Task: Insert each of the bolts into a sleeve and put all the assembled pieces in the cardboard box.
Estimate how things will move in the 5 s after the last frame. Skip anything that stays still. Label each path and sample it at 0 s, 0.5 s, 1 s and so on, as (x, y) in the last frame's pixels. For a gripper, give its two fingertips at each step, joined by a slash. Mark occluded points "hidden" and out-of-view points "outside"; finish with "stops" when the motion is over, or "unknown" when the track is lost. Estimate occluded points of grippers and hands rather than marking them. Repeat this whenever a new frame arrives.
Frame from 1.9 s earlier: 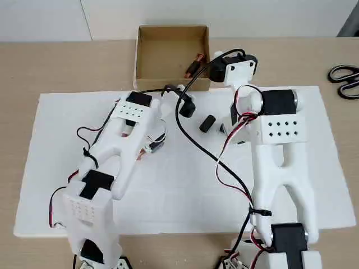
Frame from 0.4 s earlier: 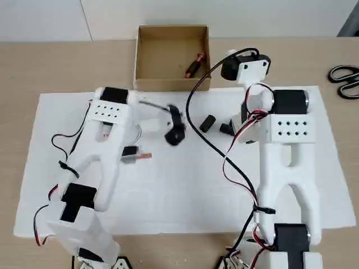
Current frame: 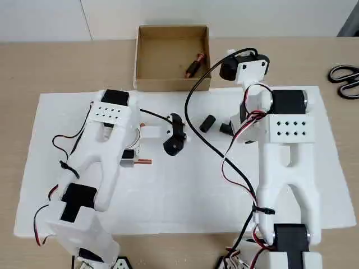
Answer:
copper bolt: (135, 161) (136, 174) (136, 174) (136, 174) (137, 176) (136, 177) (132, 176) (127, 174) (119, 173) (121, 182) (127, 184)
black sleeve: (236, 126) (236, 126) (236, 126) (236, 126) (236, 126) (236, 127) (234, 131) (233, 136) stops
black sleeve: (228, 130) (228, 130) (228, 130) (228, 130) (228, 130) (228, 131) (225, 136) (223, 141) stops
black sleeve: (208, 123) (208, 123) (208, 123) (208, 123) (208, 123) (207, 124) (206, 126) (204, 129) stops
left gripper: (127, 159)/(127, 165) (128, 157)/(130, 184) (119, 147)/(151, 151) (122, 162)/(149, 152) (123, 176)/(146, 163) (122, 187)/(143, 174) (122, 181)/(137, 174) (121, 175)/(131, 173) (116, 173)/(123, 176) (116, 174)/(124, 179) (116, 172)/(128, 179)

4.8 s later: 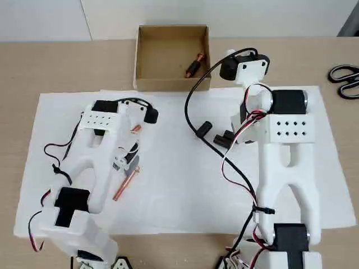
copper bolt: (126, 184) (129, 184) (126, 184) (126, 184) (126, 184) (126, 184) (124, 160) (122, 131) (119, 102) (131, 90) (146, 82)
black sleeve: (250, 138) (250, 138) (250, 138) (250, 138) (250, 138) (250, 138) (252, 134) (255, 128) (258, 122) hidden hidden
left gripper: (117, 170)/(128, 177) (116, 174)/(127, 181) (123, 176)/(134, 180) (125, 177)/(135, 181) (126, 177)/(134, 181) (127, 177)/(134, 182) (124, 156)/(131, 159) (120, 129)/(127, 131) (116, 102)/(124, 103) (126, 91)/(136, 90) (141, 83)/(151, 82)
right gripper: (245, 137)/(255, 134) (245, 137)/(255, 134) (245, 137)/(255, 134) (245, 137)/(255, 134) (245, 137)/(255, 134) (245, 137)/(255, 134) (247, 134)/(257, 131) (249, 130)/(261, 127) (251, 126)/(264, 123) (227, 139)/(240, 135) (197, 157)/(210, 151)

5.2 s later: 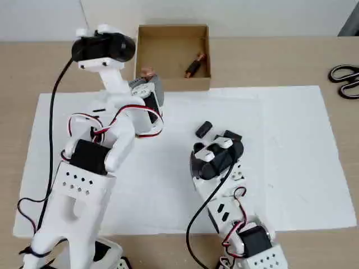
copper bolt: (148, 78) (170, 96) (189, 112) (182, 120) (183, 123) (183, 130) (184, 139) (187, 149) (188, 155) (188, 155) hidden
black sleeve: (199, 150) (195, 153) (191, 156) (190, 156) (190, 156) (189, 157) (189, 157) hidden (188, 157) (188, 157) hidden
left gripper: (142, 79)/(154, 78) (165, 95)/(176, 94) (184, 109)/(194, 110) (177, 118)/(188, 118) (178, 120)/(189, 120) (178, 128)/(189, 129) (179, 137)/(190, 138) (179, 147)/(193, 150) (163, 142)/(187, 146) (121, 132)/(147, 129) (81, 147)/(90, 147)
right gripper: (193, 154)/(205, 149) (188, 157)/(200, 152) (183, 160)/(196, 155) (183, 160)/(196, 155) (183, 160)/(196, 155) (183, 160)/(195, 155) (183, 160)/(195, 155) (183, 160)/(195, 155) (183, 160)/(195, 155) (191, 159)/(203, 154) (215, 150)/(228, 147)

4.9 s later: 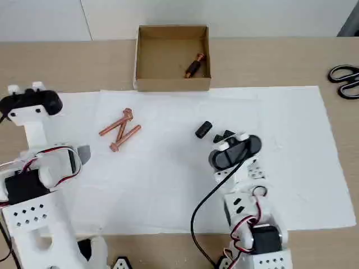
black sleeve: (223, 142) (223, 142) (223, 142) (223, 142) (223, 142) (223, 142) (223, 142) (223, 142) (223, 142) (220, 146) (216, 153)
left gripper: (80, 146)/(89, 146) (88, 154)/(98, 154) (90, 157)/(99, 157) (90, 157)/(99, 157) (90, 157)/(100, 158) stops
right gripper: (214, 156)/(226, 152) (225, 112)/(238, 108) (187, 58)/(198, 54) (175, 55)/(186, 52) (169, 53)/(193, 41) (187, 58)/(213, 43) (204, 62)/(234, 46) (221, 89)/(249, 72) (228, 122)/(251, 109) (228, 132)/(247, 118) (226, 140)/(242, 124)

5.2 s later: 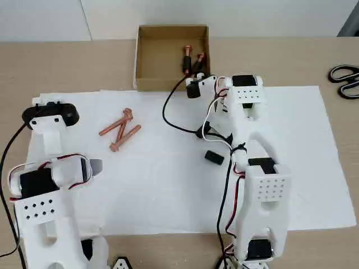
black sleeve: (233, 139) (240, 139) (243, 139) (245, 138) hidden hidden (252, 123) (256, 135) (255, 138) (254, 140) (254, 141)
black sleeve: (214, 157) (211, 166) stops
left gripper: (91, 159)/(102, 160) (91, 159)/(102, 160) (91, 159)/(102, 160) (92, 160)/(102, 161) (93, 160)/(103, 161) (98, 155)/(108, 156) (103, 140)/(117, 144) (101, 128)/(117, 136) (101, 123)/(114, 129) (101, 118)/(110, 123) (101, 116)/(107, 120)
right gripper: (226, 142)/(240, 125) (234, 143)/(247, 126) (237, 143)/(249, 128) (239, 143)/(250, 131) (239, 144)/(249, 133) (242, 134)/(250, 125) (246, 124)/(256, 118) (249, 135)/(259, 130) (248, 137)/(259, 133) (247, 139)/(258, 135) (247, 141)/(258, 136)

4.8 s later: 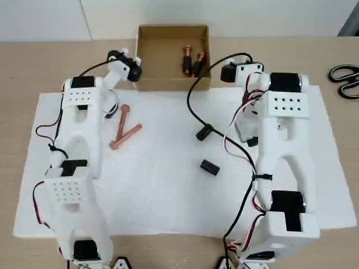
copper bolt: hidden hidden hidden hidden (98, 71) (86, 90) (90, 119) (94, 122) (113, 110) (123, 105) (141, 107)
black sleeve: (254, 141) (254, 142) (254, 142) (254, 143) (254, 144) hidden (232, 133) (234, 142) (232, 141) hidden hidden
left gripper: (101, 115)/(108, 119) (100, 117)/(107, 121) (98, 111)/(105, 115) (95, 93)/(103, 97) (92, 76)/(101, 79) (80, 94)/(91, 95) (83, 124)/(95, 126) (90, 119)/(102, 119) (107, 112)/(118, 112) (119, 106)/(130, 105) (136, 108)/(148, 108)
right gripper: (247, 141)/(258, 136) (247, 141)/(258, 137) (247, 142)/(258, 137) (246, 143)/(258, 138) (246, 143)/(257, 139) (233, 137)/(245, 133) (225, 135)/(238, 132) (228, 143)/(241, 139) (219, 144)/(232, 140) (192, 154)/(204, 149) (183, 157)/(195, 153)

